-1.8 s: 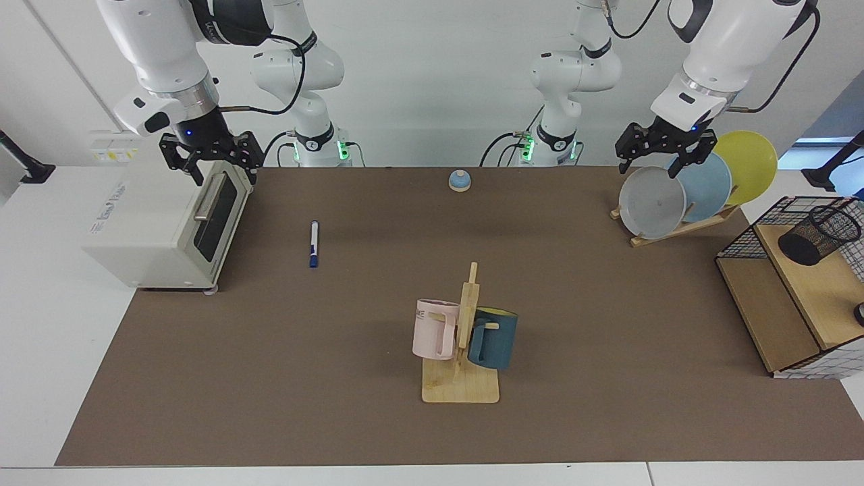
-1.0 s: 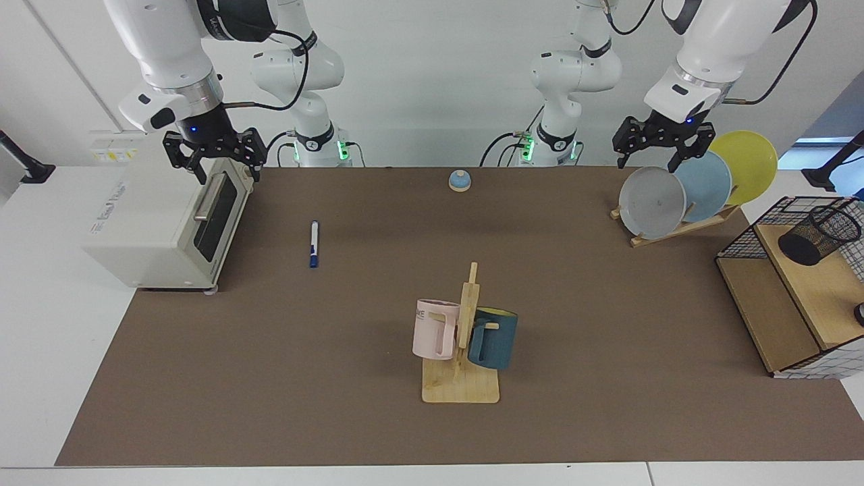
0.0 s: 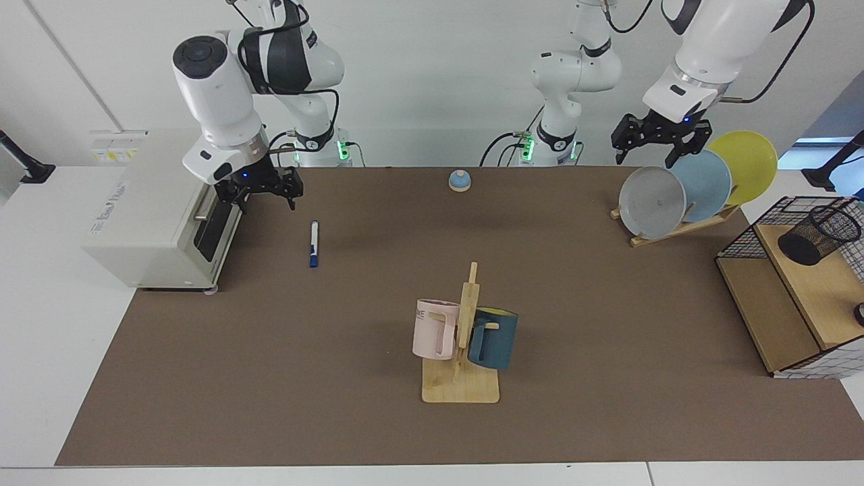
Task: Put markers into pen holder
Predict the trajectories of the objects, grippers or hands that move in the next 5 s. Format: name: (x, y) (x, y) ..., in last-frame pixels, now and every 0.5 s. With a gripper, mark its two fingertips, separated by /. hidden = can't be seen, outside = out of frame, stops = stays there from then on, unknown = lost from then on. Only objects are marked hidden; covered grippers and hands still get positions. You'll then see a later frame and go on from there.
white marker with blue cap: (313, 244) (313, 244) (313, 244) (313, 244) (313, 244) (314, 244) (317, 244) (349, 234) (399, 222) (439, 212) (473, 203)
robot's left gripper: (621, 161)/(667, 164) (601, 163)/(648, 168) (600, 156)/(646, 162) (589, 148)/(634, 155) (571, 142)/(615, 154) (555, 133)/(598, 147) (544, 136)/(587, 152) (507, 153)/(543, 176) (515, 151)/(545, 180) (530, 130)/(562, 158) (510, 133)/(540, 160)
robot's right gripper: (247, 210)/(291, 206) (286, 244)/(324, 241) (291, 252)/(326, 249) (293, 252)/(328, 250) (297, 255)/(326, 254) (306, 257)/(320, 256) (311, 255)/(317, 256) (339, 248)/(344, 249) (394, 234)/(399, 237) (431, 225)/(434, 228) (464, 215)/(466, 220)

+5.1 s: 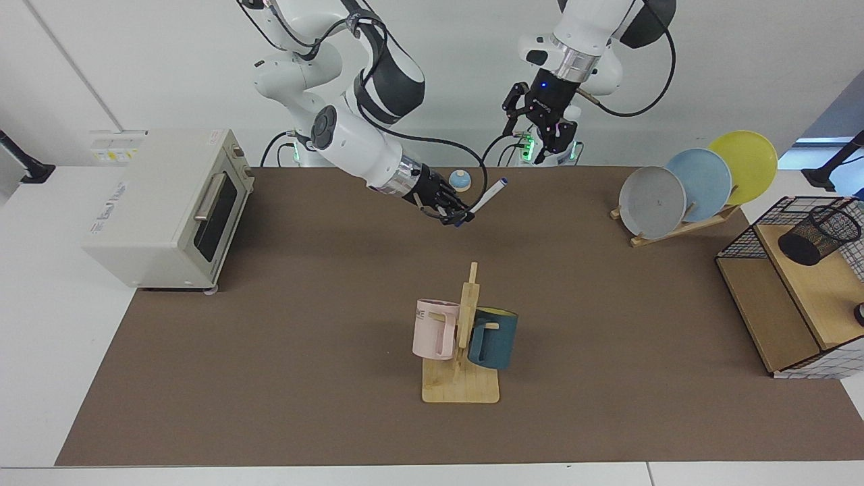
white marker with blue cap: (483, 200) (497, 196) (497, 196) (497, 196) (497, 196) (497, 196) (497, 196) (508, 201) (581, 197) (684, 184) (756, 171)
robot's left gripper: (506, 136)/(536, 163) (499, 145)/(528, 170) (511, 154)/(536, 179) (506, 155)/(532, 180) (502, 166)/(527, 192) (504, 177)/(516, 191) (508, 183)/(513, 188) (515, 183)/(520, 189) (589, 175)/(596, 180) (702, 162)/(710, 167) (805, 145)/(813, 151)
robot's right gripper: (470, 213)/(472, 218) (481, 208)/(483, 213) (481, 208)/(483, 213) (481, 208)/(483, 213) (481, 208)/(483, 213) (481, 208)/(483, 213) (481, 209)/(483, 214) (475, 198)/(484, 222) (458, 198)/(474, 223) (389, 201)/(420, 215) (290, 208)/(332, 211)

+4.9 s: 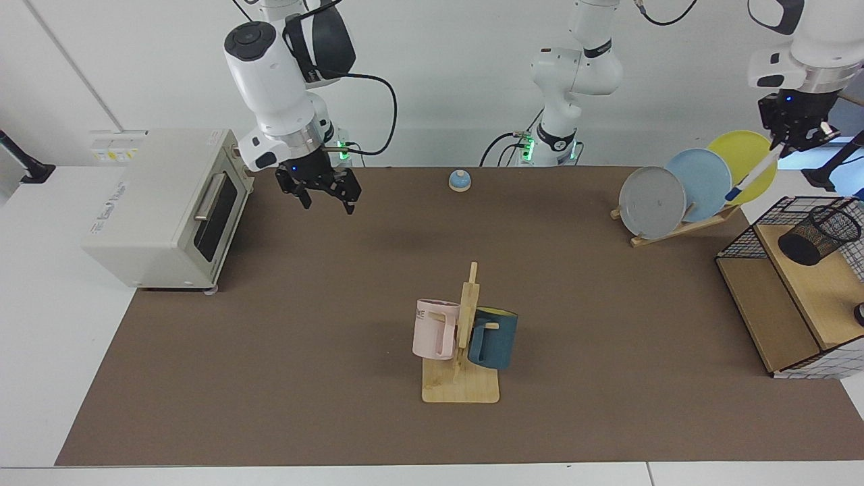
white marker with blue cap: (756, 171) hidden hidden (858, 199) (848, 207) (838, 213) (830, 220) stops
robot's left gripper: (781, 149)/(789, 155) outside outside outside outside outside (835, 179)/outside (698, 201)/(732, 232) (605, 200)/(647, 222) (592, 189)/(641, 203) (621, 163)/(671, 167)
robot's right gripper: (310, 206)/(350, 211) (242, 202)/(290, 201) (226, 190)/(274, 190) (219, 173)/(269, 172) (227, 170)/(274, 167) (213, 170)/(260, 168) stops

